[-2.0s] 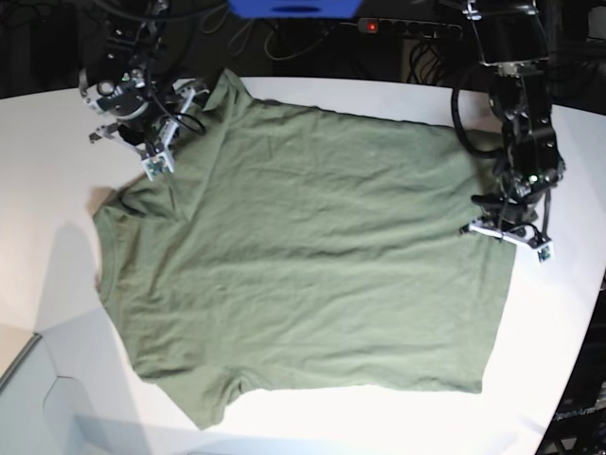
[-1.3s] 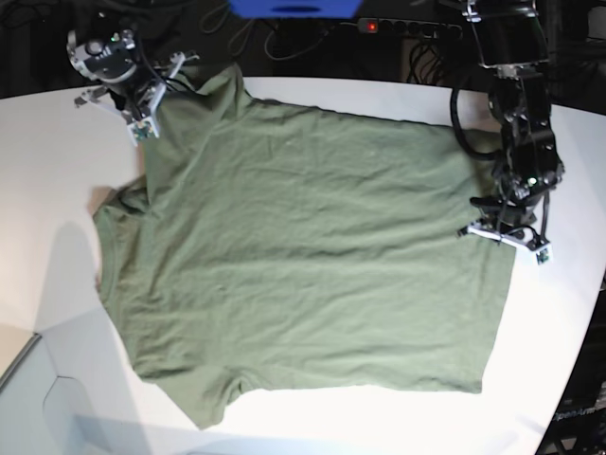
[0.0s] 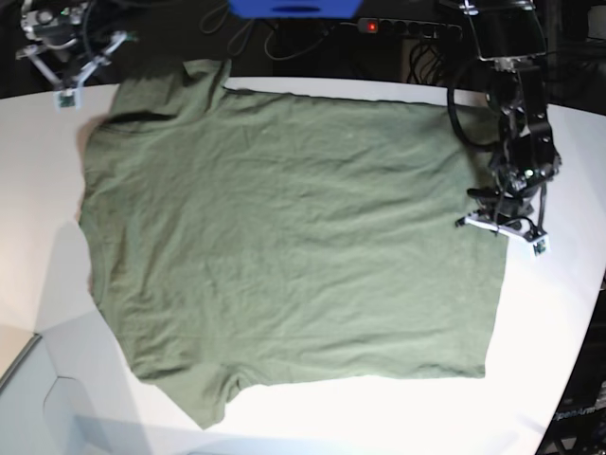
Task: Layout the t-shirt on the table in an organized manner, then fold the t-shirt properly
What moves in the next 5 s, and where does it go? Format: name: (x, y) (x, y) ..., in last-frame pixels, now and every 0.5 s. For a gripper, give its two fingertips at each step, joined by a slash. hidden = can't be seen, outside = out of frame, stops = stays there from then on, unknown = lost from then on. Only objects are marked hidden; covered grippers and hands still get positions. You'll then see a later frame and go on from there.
robot's left gripper: (490, 230)/(489, 230) (491, 187)/(491, 187) (488, 174)/(488, 174) (488, 178)/(488, 178) (513, 178)/(513, 178) (541, 139)/(511, 152) (525, 125)/(507, 133) (524, 125)/(507, 133) (503, 139)/(501, 139) (496, 137)/(494, 138) (497, 138)/(495, 138)
robot's right gripper: (98, 69)/(77, 71) (114, 141)/(91, 143) (159, 172)/(138, 178) (145, 194)/(125, 200) (136, 173)/(114, 179) (140, 158)/(118, 165) (140, 158)/(118, 165) (140, 158)/(118, 165) (140, 154)/(118, 161) (139, 123)/(111, 130) (123, 112)/(95, 116)

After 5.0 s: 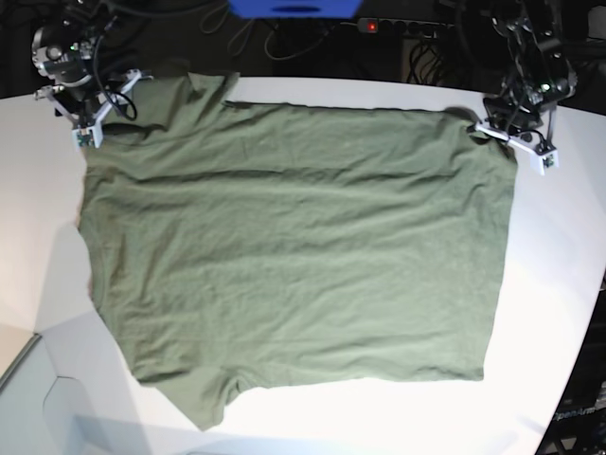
green t-shirt: (285, 239) (283, 238) (282, 237) (278, 250) (278, 258) (280, 271) (281, 273) stops
robot's left gripper: (497, 138)/(495, 138) (498, 137)/(496, 138) (508, 159)/(506, 159) (517, 157)/(516, 158) (524, 197)/(522, 198) (521, 204)/(519, 205) (517, 206)/(515, 207) (515, 211)/(513, 212) (510, 217)/(508, 219) (509, 222)/(508, 223) (521, 226)/(500, 240)
robot's right gripper: (123, 112)/(95, 116) (133, 106)/(111, 108) (108, 125)/(107, 125) (81, 164)/(80, 164) (89, 185)/(87, 185) (106, 223)/(105, 223) (104, 247)/(103, 247) (113, 255)/(112, 255) (129, 264)/(128, 264) (124, 271)/(123, 271) (129, 263)/(106, 263)

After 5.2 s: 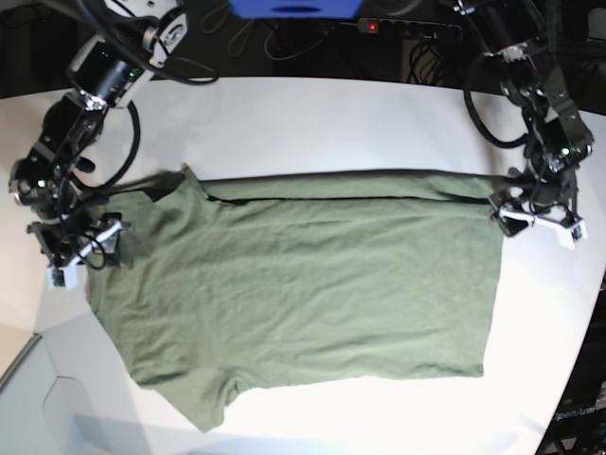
green t-shirt: (282, 276) (282, 276) (282, 276) (282, 276) (282, 274) (283, 277) (285, 286) (284, 280) (281, 248) (284, 216) (285, 207)
robot's left gripper: (534, 218)/(505, 235) (520, 180)/(493, 196) (507, 194)/(502, 197) (505, 196)/(503, 197) (507, 195)/(506, 196) (520, 200)/(518, 201) (533, 253)/(531, 254) (536, 234)/(534, 235) (526, 177)/(525, 177) (516, 137)/(515, 138) (514, 124)/(512, 125)
robot's right gripper: (116, 264)/(87, 263) (118, 239)/(89, 238) (111, 238)/(83, 236) (92, 217)/(66, 213) (94, 202)/(70, 198) (75, 188)/(73, 188) (82, 282)/(80, 282) (64, 233)/(62, 233) (65, 153)/(63, 153) (78, 119)/(75, 119) (79, 112)/(74, 113)

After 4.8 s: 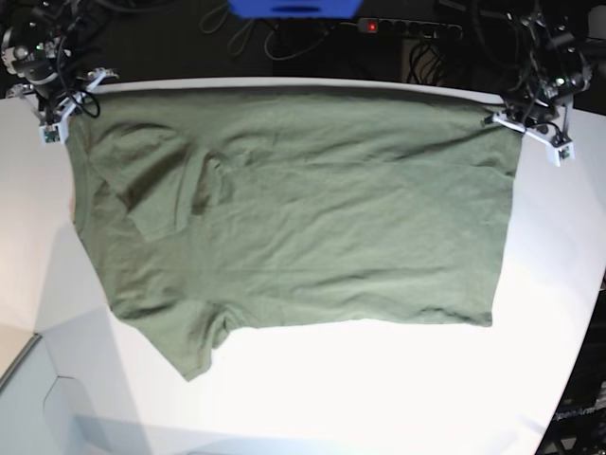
robot's left gripper: (515, 127)/(514, 128) (520, 117)/(500, 123) (538, 140)/(517, 146) (579, 185)/(539, 204) (565, 274)/(526, 295) (562, 270)/(525, 292) (559, 265)/(522, 287) (527, 273)/(492, 293) (510, 296)/(474, 308) (501, 300)/(464, 305) (474, 296)/(473, 296)
robot's right gripper: (78, 112)/(76, 113) (72, 105)/(48, 106) (43, 119)/(19, 116) (22, 193)/outside (104, 310)/(81, 310) (117, 328)/(92, 317) (130, 309)/(106, 300) (128, 301)/(127, 301) stops

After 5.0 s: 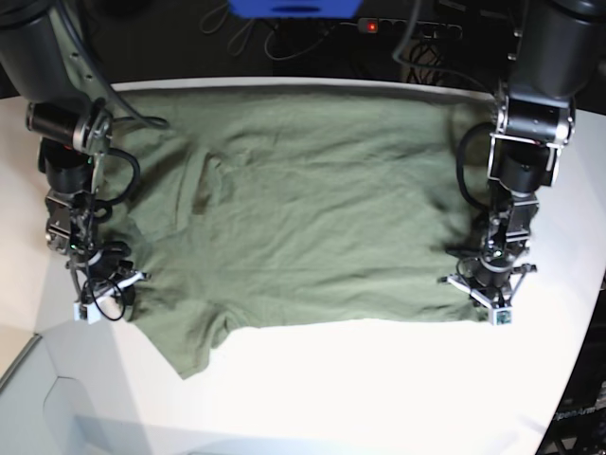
green t-shirt: (285, 207) (283, 204) (280, 197) (278, 183) (277, 167) (277, 156) (276, 151) stops
robot's left gripper: (474, 296)/(473, 296) (479, 307)/(478, 307) (471, 304)/(470, 304) (473, 277)/(472, 277) (492, 239)/(490, 240) (507, 218)/(506, 219) (501, 184)/(500, 184) (497, 167)/(495, 168) (508, 165)/(485, 170) stops
robot's right gripper: (130, 302)/(129, 301) (116, 311)/(115, 310) (86, 291)/(84, 291) (80, 271)/(78, 271) (84, 223)/(82, 224) (70, 207)/(69, 207) (80, 176)/(78, 177) (97, 152)/(95, 153) (68, 148)/(38, 147) (117, 194)/(85, 197) (138, 234)/(109, 236)

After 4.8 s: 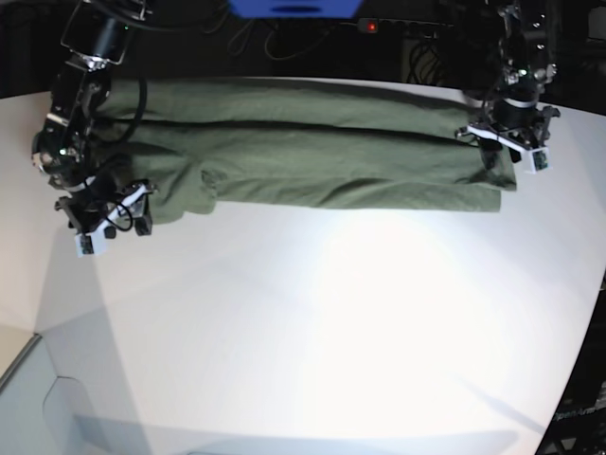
robot's left gripper: (509, 163)/(486, 168) (508, 163)/(486, 168) (509, 163)/(486, 168) (509, 164)/(487, 169) (532, 163)/(510, 171) (540, 168)/(497, 183) (515, 166)/(473, 179) (482, 173)/(476, 174) (527, 204)/(522, 206) (418, 211)/(412, 212) (330, 188)/(325, 187)
robot's right gripper: (147, 233)/(116, 236) (132, 234)/(103, 236) (126, 218)/(124, 218) (102, 190)/(101, 190) (86, 153)/(85, 153) (96, 144)/(95, 144) (96, 145)/(95, 145) (96, 144)/(95, 144) (136, 162)/(135, 162) (155, 169)/(154, 169) (156, 168)/(155, 168)

